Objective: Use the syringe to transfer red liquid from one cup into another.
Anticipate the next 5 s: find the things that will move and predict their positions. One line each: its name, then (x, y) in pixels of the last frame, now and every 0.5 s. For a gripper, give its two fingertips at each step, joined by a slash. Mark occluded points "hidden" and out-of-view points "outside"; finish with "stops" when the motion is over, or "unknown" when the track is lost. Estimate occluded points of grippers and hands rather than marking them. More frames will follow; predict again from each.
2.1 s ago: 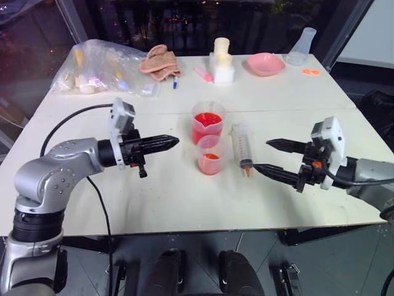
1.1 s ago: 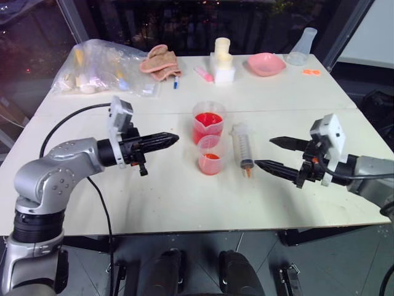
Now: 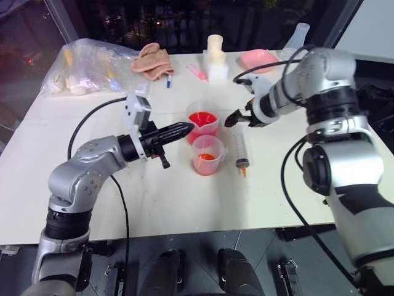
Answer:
clear plastic syringe with orange tip: (239, 147) (241, 142) (243, 136) (241, 100) (207, 47) (197, 79) (196, 88) (197, 92) (198, 97) (198, 101) (199, 101)
left gripper: (195, 126)/(191, 125) (193, 127)/(189, 126) (191, 128)/(187, 128) (188, 123)/(184, 122) (183, 100)/(180, 99) (176, 94)/(173, 93) (182, 87)/(175, 82) (195, 79)/(184, 70) (207, 77)/(196, 68) (208, 76)/(200, 71) (207, 74)/(202, 72)
right gripper: (225, 126)/(237, 120) (227, 130)/(236, 122) (231, 130)/(237, 121) (231, 96)/(240, 88) (193, 44)/(215, 36) (185, 77)/(206, 73) (185, 86)/(204, 82) (187, 92)/(205, 87) (187, 97)/(205, 91) (187, 101)/(205, 94) (189, 101)/(206, 95)

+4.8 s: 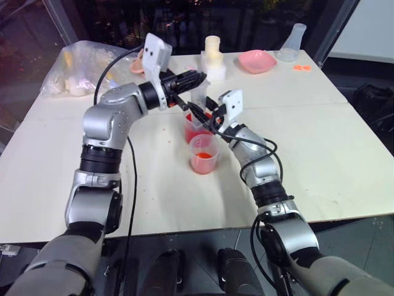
clear plastic syringe with orange tip: (198, 102) (200, 100) (201, 99) (201, 97) (201, 94) (201, 92) (197, 89) (197, 84) (200, 75) (215, 62) (213, 94)
left gripper: (206, 75)/(201, 73) (209, 72)/(204, 70) (211, 69)/(206, 67) (212, 65)/(206, 63) (211, 60)/(206, 58) (212, 55)/(206, 53) (215, 53)/(200, 46) (201, 53)/(184, 46) (179, 62)/(165, 55) (179, 73)/(166, 68) (190, 51)/(177, 46)
right gripper: (188, 102)/(205, 96) (190, 100)/(207, 94) (191, 100)/(208, 93) (190, 99)/(208, 93) (190, 98)/(208, 92) (190, 97)/(208, 92) (186, 95)/(205, 90) (185, 90)/(205, 85) (189, 81)/(209, 75) (200, 69)/(225, 62) (199, 99)/(221, 93)

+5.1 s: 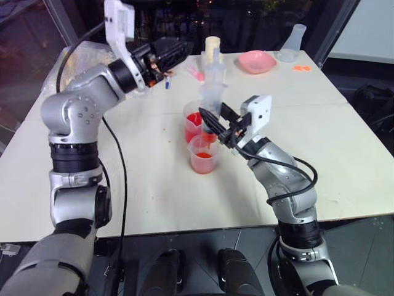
clear plastic syringe with orange tip: (212, 102) (211, 102) (208, 105) (211, 111) (209, 113) (206, 117) (205, 117) (204, 117) (204, 112) (215, 93) (265, 69)
left gripper: (193, 45)/(180, 39) (208, 51)/(195, 44) (211, 68)/(199, 59) (217, 75)/(208, 67) (214, 78)/(208, 75) (211, 83)/(206, 79) (210, 84)/(205, 81) (206, 88)/(201, 84) (186, 96)/(180, 89) (180, 102)/(173, 97) (193, 114)/(187, 108)
right gripper: (199, 107)/(220, 102) (197, 107)/(219, 101) (195, 112)/(216, 105) (198, 118)/(218, 109) (197, 120)/(216, 112) (194, 121)/(213, 112) (192, 119)/(212, 111) (191, 119)/(211, 110) (191, 113)/(212, 104) (201, 94)/(224, 87) (253, 67)/(262, 62)

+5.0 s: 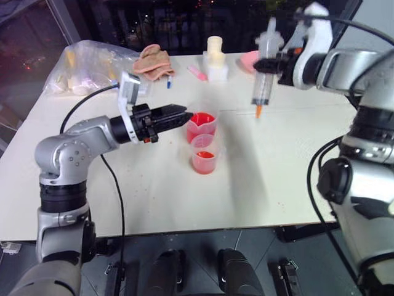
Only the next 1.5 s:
clear plastic syringe with orange tip: (265, 69) (267, 133) (257, 139) (254, 143)
left gripper: (193, 114)/(187, 108) (193, 120)/(187, 112) (190, 122)/(184, 114) (190, 119)/(184, 111)
right gripper: (253, 67)/(262, 62) (258, 131)/(265, 119) (247, 136)/(253, 124) (237, 139)/(253, 126)

